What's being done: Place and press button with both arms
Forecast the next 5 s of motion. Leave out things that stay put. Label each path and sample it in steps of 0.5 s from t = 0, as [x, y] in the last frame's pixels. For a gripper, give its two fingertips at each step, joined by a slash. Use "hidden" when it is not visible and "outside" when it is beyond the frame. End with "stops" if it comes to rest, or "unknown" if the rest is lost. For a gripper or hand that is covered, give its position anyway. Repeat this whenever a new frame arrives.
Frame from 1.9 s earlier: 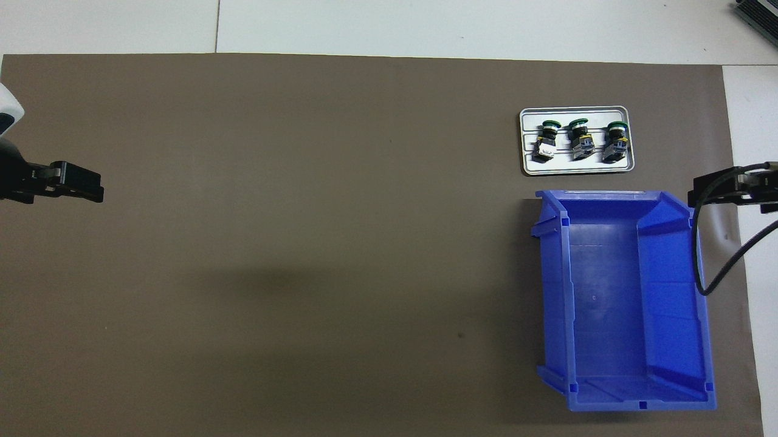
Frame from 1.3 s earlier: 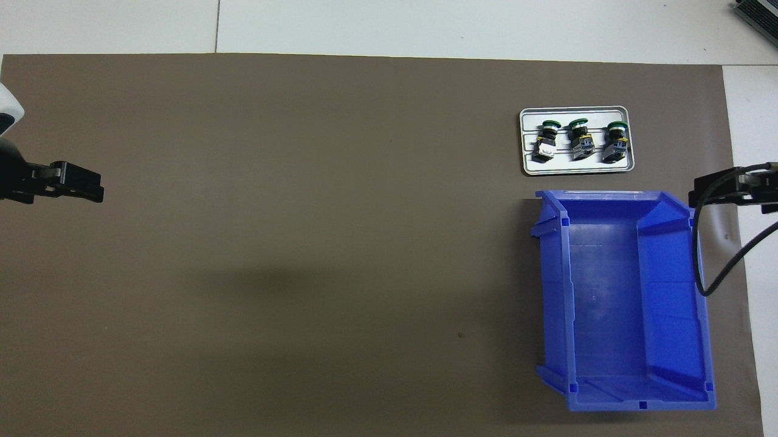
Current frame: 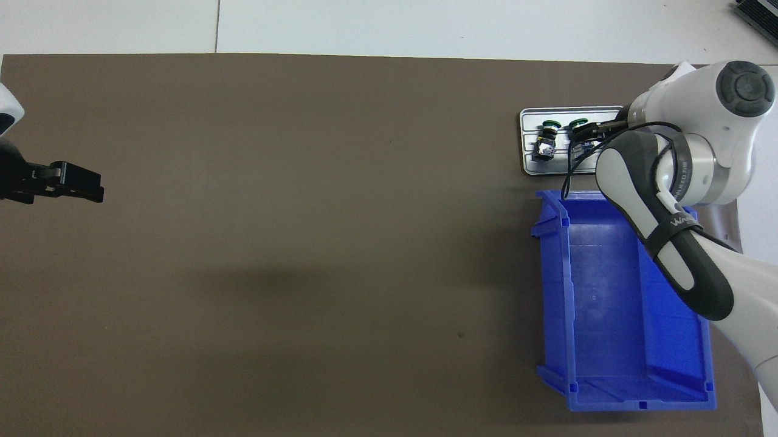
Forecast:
green push button: [581, 138] [581, 138] [571, 126] [560, 113] hidden hidden [355, 216] hidden hidden hidden hidden
robot's left gripper: [95, 193]/[28, 195] [95, 193]/[28, 195] [95, 193]/[28, 195] [95, 193]/[28, 195] [95, 193]/[28, 195] [95, 193]/[29, 195] [108, 194]/[41, 194] [145, 196]/[82, 187] [224, 190]/[173, 164] [290, 193]/[259, 150] [339, 223]/[322, 178]
robot's right gripper: [626, 133]/[582, 137] [605, 145]/[569, 150] [597, 132]/[582, 135] [602, 105]/[586, 99] [498, 136]/[490, 121] [397, 196]/[394, 180] [343, 224]/[342, 209] [347, 225]/[346, 206] [394, 192]/[381, 148] [511, 164]/[476, 126] [639, 182]/[584, 162]

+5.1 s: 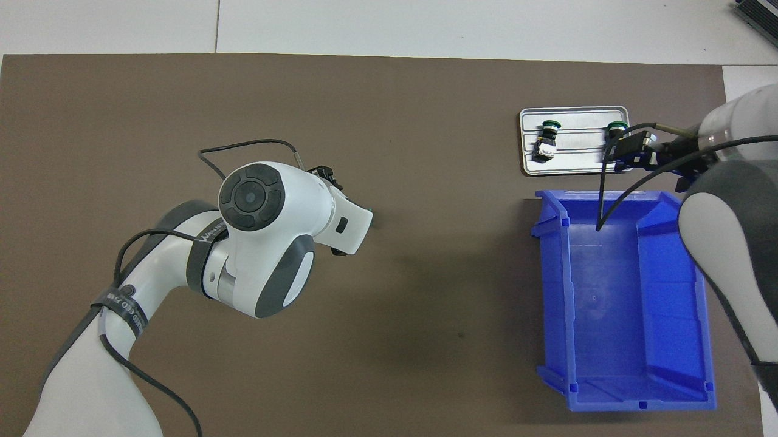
robot's left gripper: [351, 232]/[337, 188] [376, 233]/[362, 194] [375, 231]/[362, 196] [377, 231]/[364, 198] [376, 237]/[363, 204] [378, 232]/[369, 208] [376, 227]/[370, 211] [370, 215]/[363, 200] [359, 186]/[349, 172] [335, 172]/[326, 158] [301, 194]/[294, 180]
robot's right gripper: [674, 184]/[617, 165] [750, 195]/[683, 180] [763, 209]/[691, 197] [757, 212]/[686, 199] stops

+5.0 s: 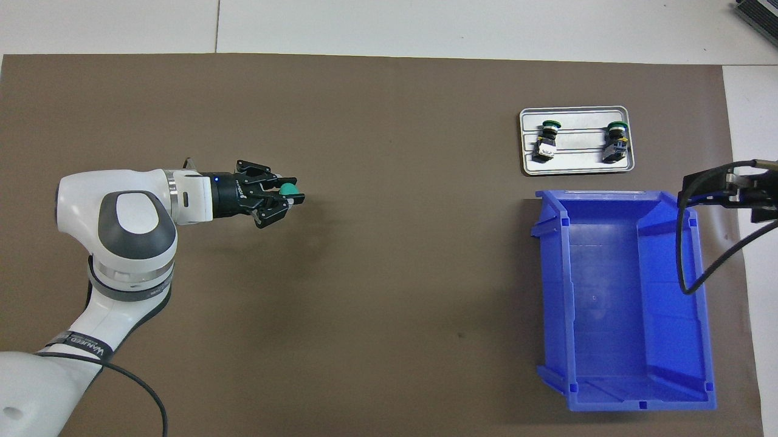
green push button: [287, 193] [287, 211] [288, 219] [292, 219] [297, 219] [298, 214] [307, 207] [319, 204] [327, 204] [339, 205] [350, 213]
robot's left gripper: [302, 194]/[294, 180] [300, 212]/[294, 198] [301, 221]/[295, 206] [305, 223]/[299, 208] [310, 221]/[305, 205] [308, 217]/[302, 201] [322, 210]/[317, 192] [332, 212]/[329, 191] [337, 216]/[336, 195] [349, 210]/[348, 190] [360, 219]/[359, 201]
robot's right gripper: [754, 214]/[684, 200] [761, 215]/[691, 200] [756, 214]/[686, 200] [757, 214]/[686, 201] [759, 214]/[688, 201] [764, 209]/[693, 207] [766, 201]/[694, 200] stops

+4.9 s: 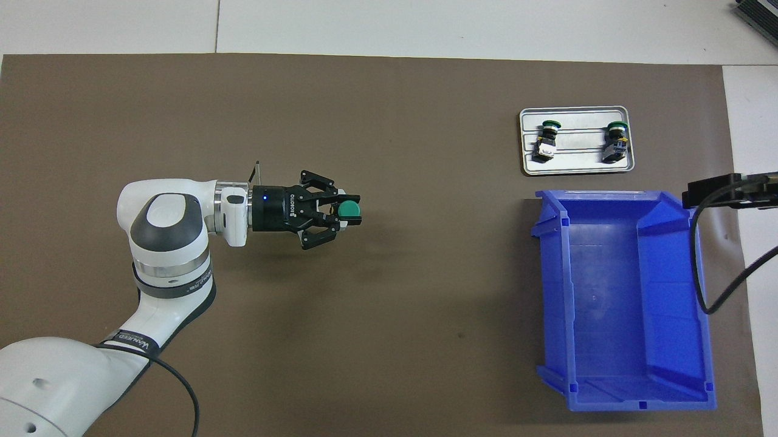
green push button: [349, 211] [354, 219] [354, 207] [361, 200] [365, 210] [368, 223] [370, 235] stops
robot's left gripper: [359, 217]/[358, 198] [364, 224]/[364, 207] [364, 213]/[363, 196] [371, 206]/[371, 190] [375, 216]/[375, 199] [376, 231]/[378, 214] [377, 243]/[380, 227] stops

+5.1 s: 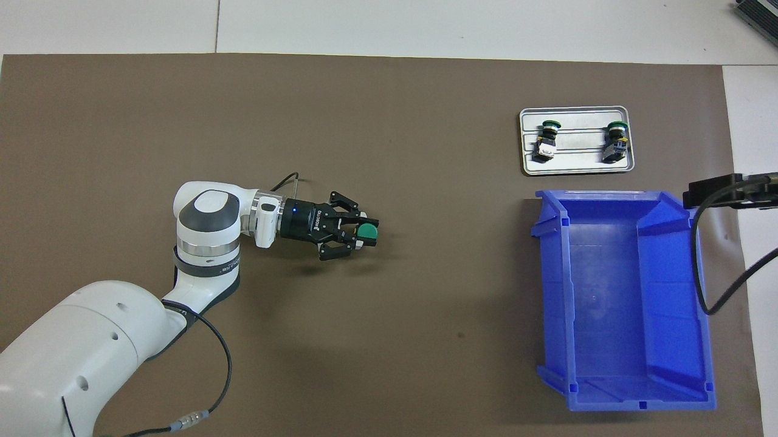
robot's left gripper: [375, 239]/[377, 223] [373, 237]/[375, 221] [365, 235]/[366, 208] [348, 229]/[348, 190] [310, 210]/[311, 170] [278, 203]/[275, 162] [243, 203]/[230, 163] [248, 201]/[217, 170] [248, 201]/[217, 170] [252, 201]/[219, 172] [286, 188]/[241, 166]

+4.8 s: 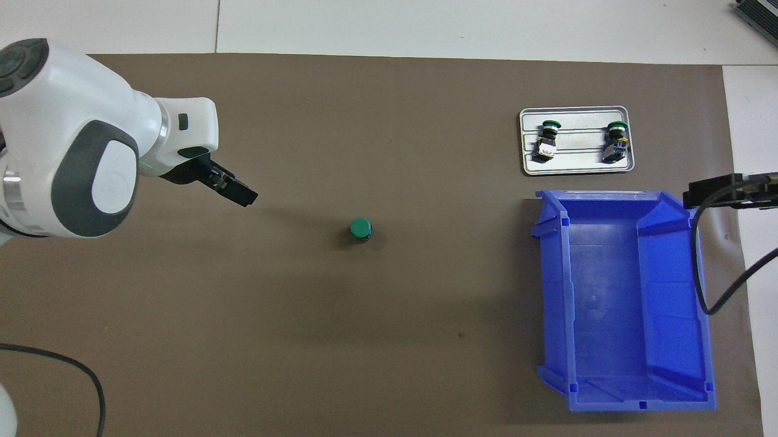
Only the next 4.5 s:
robot's left gripper: [253, 194]/[215, 168] [285, 186]/[240, 164] [335, 201]/[301, 188] [341, 222]/[341, 222] [353, 228]/[353, 228] [361, 222]/[360, 222] [361, 222]/[361, 222] [361, 220]/[361, 220] [338, 197]/[338, 197] [207, 170]/[196, 168]
robot's right gripper: [761, 201]/[690, 200] [761, 201]/[690, 200] [761, 201]/[690, 200] [761, 201]/[690, 200] [762, 201]/[690, 201] [758, 201]/[686, 202] [725, 202]/[656, 200] [662, 199]/[600, 194] [620, 205]/[560, 198] [476, 210]/[427, 196]

